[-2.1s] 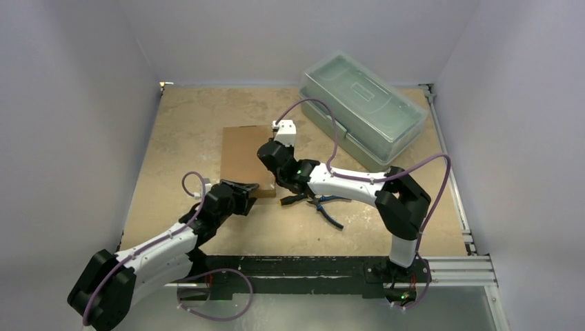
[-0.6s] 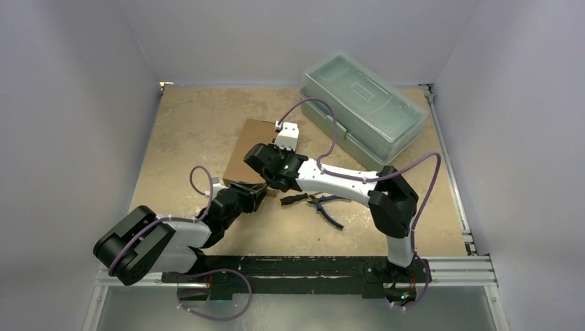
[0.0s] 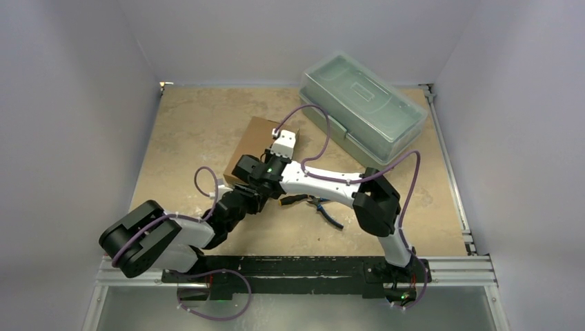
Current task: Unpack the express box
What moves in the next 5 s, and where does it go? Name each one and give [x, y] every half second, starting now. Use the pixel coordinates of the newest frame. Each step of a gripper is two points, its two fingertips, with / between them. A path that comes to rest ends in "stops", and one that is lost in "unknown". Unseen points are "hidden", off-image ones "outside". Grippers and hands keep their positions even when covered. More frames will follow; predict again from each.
robot's left gripper: [269, 191]/[270, 186] [271, 189]/[271, 185] [269, 189]/[269, 184] [268, 191]/[267, 180] [252, 192]/[253, 188] [272, 177]/[273, 177] [268, 185]/[268, 185] [263, 178]/[265, 177] [248, 147]/[251, 146] [226, 150]/[230, 149] [221, 151]/[226, 150]
robot's right gripper: [280, 161]/[284, 162] [281, 161]/[285, 163] [276, 162]/[280, 164] [279, 163]/[284, 165] [289, 160]/[293, 161] [284, 158]/[289, 160] [285, 150]/[290, 152] [312, 141]/[316, 141] [336, 160]/[340, 158] [328, 156]/[332, 154] [323, 158]/[326, 155]

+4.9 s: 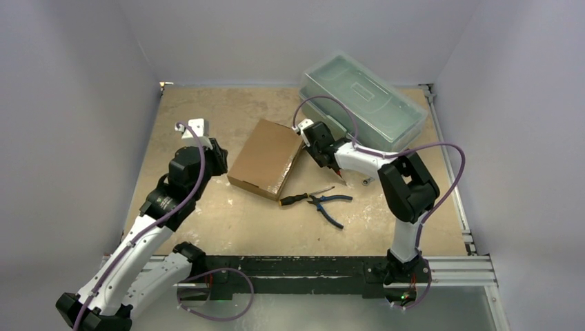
robot's left gripper: [221, 151]/[226, 150] [220, 150]/[227, 150] [240, 148]/[248, 147] [247, 145]/[256, 144] [240, 149]/[251, 149] [237, 151]/[248, 150] [236, 151]/[247, 150] [236, 151]/[247, 150] [236, 151]/[247, 150] [229, 150]/[240, 149] [213, 154]/[225, 151]
robot's right gripper: [323, 158]/[326, 155] [315, 157]/[327, 151] [287, 161]/[310, 160] [287, 165]/[300, 168] [290, 167]/[297, 169] [291, 168]/[299, 169] [292, 170]/[298, 171] [295, 171]/[300, 173] [300, 171]/[304, 173] [295, 166]/[297, 167] [287, 159]/[287, 160]

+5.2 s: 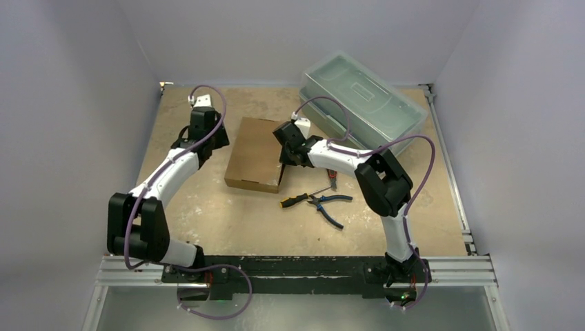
brown cardboard box: [258, 155] [258, 155] [259, 154] [262, 155] [257, 135] [256, 127] [258, 129] [276, 130] [275, 135] [274, 142] [278, 141]
blue blister pack: hidden hidden hidden hidden hidden hidden hidden hidden [276, 149] [274, 160] [275, 162]
robot's left gripper: [214, 140]/[224, 137] [234, 147]/[237, 146] [234, 145]/[237, 144] [233, 145]/[237, 144] [245, 120]/[253, 120] [272, 110]/[278, 108] [267, 109]/[278, 107] [245, 121]/[256, 119] [246, 122]/[260, 120] [248, 142]/[260, 141] [265, 160]/[277, 157]
robot's right gripper: [286, 159]/[286, 159] [286, 159]/[286, 159] [289, 159]/[289, 159] [290, 160]/[290, 160] [286, 134]/[286, 134] [281, 117]/[281, 117] [284, 121]/[284, 121] [290, 115]/[290, 115] [287, 110]/[287, 110] [285, 108]/[285, 108] [302, 105]/[302, 105]

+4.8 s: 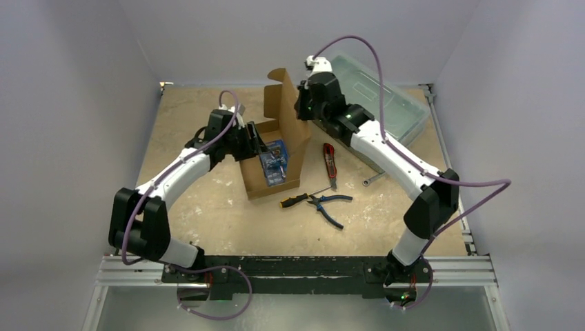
robot's left gripper: [258, 154]/[269, 151] [265, 157]/[277, 158] [266, 150]/[276, 153] [265, 148]/[277, 157] [269, 153]/[277, 165] [274, 157]/[282, 169] [277, 160]/[283, 169] [279, 161]/[286, 171] [269, 155]/[278, 169] [271, 151]/[279, 165] [275, 163]/[282, 175]
robot's right gripper: [295, 106]/[295, 106] [307, 103]/[311, 103] [307, 115]/[331, 111] [309, 124]/[334, 116] [306, 127]/[330, 117] [288, 137]/[312, 125] [284, 86]/[311, 83] [283, 102]/[298, 99] [296, 102]/[296, 102] stops

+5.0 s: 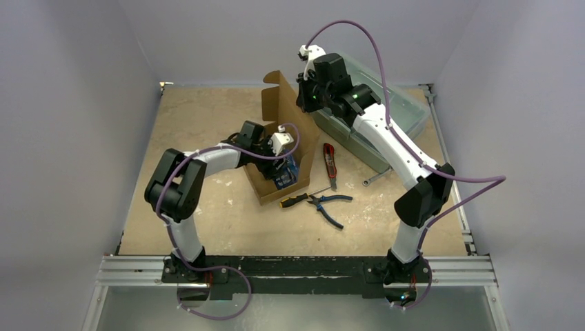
brown cardboard box: [281, 144] [280, 144] [279, 142] [278, 139] [274, 126] [268, 118] [264, 119] [263, 123] stops
blue blister pack: [282, 165] [282, 165] [282, 164] [279, 160] [261, 148] [243, 157] [226, 175] [216, 191] [211, 202] stops
robot's left gripper: [275, 163]/[282, 175] [278, 163]/[283, 171] [278, 162]/[282, 169] [271, 152]/[276, 158] [252, 138]/[260, 143] [223, 151]/[233, 151] [216, 183]/[225, 180] [209, 196]/[217, 191] [200, 211]/[218, 194] [192, 145]/[217, 132] [156, 74]/[190, 81]
robot's right gripper: [298, 102]/[298, 102] [297, 101]/[297, 101] [296, 101]/[296, 101] [295, 97]/[295, 97] [291, 87]/[291, 87] [281, 73]/[281, 73] [276, 71]/[288, 69] [278, 62]/[306, 59] [303, 69]/[332, 64] [386, 80]/[421, 75] [488, 109]/[521, 108]

